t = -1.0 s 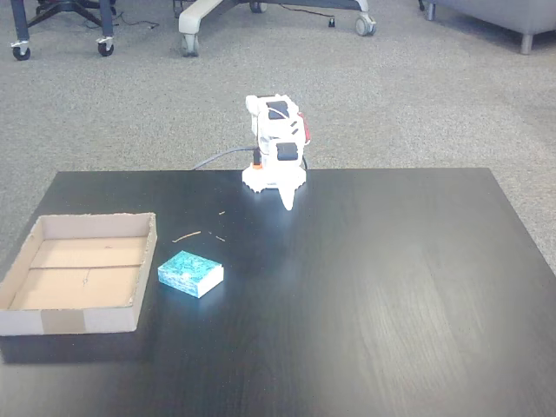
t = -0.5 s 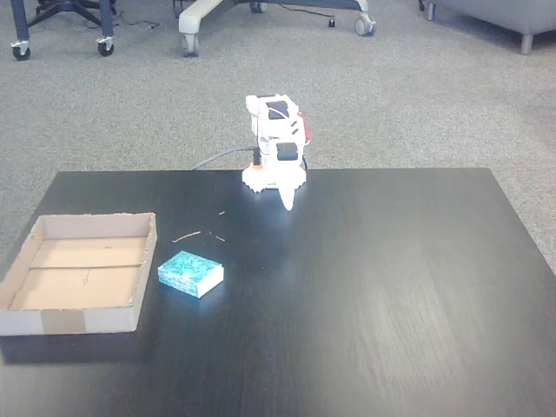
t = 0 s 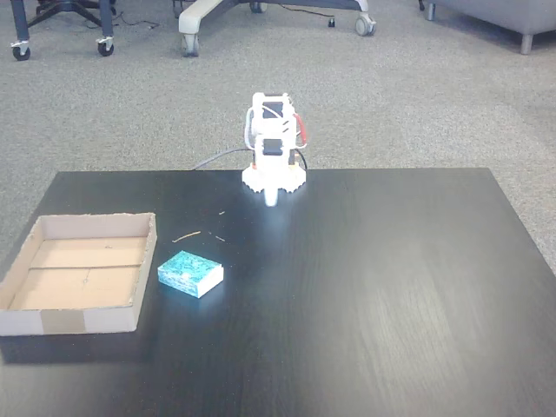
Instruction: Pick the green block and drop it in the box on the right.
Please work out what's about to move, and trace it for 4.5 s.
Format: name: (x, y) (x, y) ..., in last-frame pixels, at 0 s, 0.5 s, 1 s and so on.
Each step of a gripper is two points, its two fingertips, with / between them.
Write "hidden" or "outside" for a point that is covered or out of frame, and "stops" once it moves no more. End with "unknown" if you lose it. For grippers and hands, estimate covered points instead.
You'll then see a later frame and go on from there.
green-blue patterned block: (190, 274) (190, 274) (190, 274) (190, 274) (190, 274) (182, 250) (103, 236) (83, 240) (77, 248) (73, 253)
white robot gripper: (271, 205)/(271, 202) (229, 228)/(241, 225) (188, 252)/(210, 248) (170, 269)/(194, 263) (189, 278)/(200, 266) (183, 257)/(192, 245) (104, 239)/(116, 232) (156, 227)/(163, 222) (240, 216)/(242, 212) (290, 209)/(288, 206)

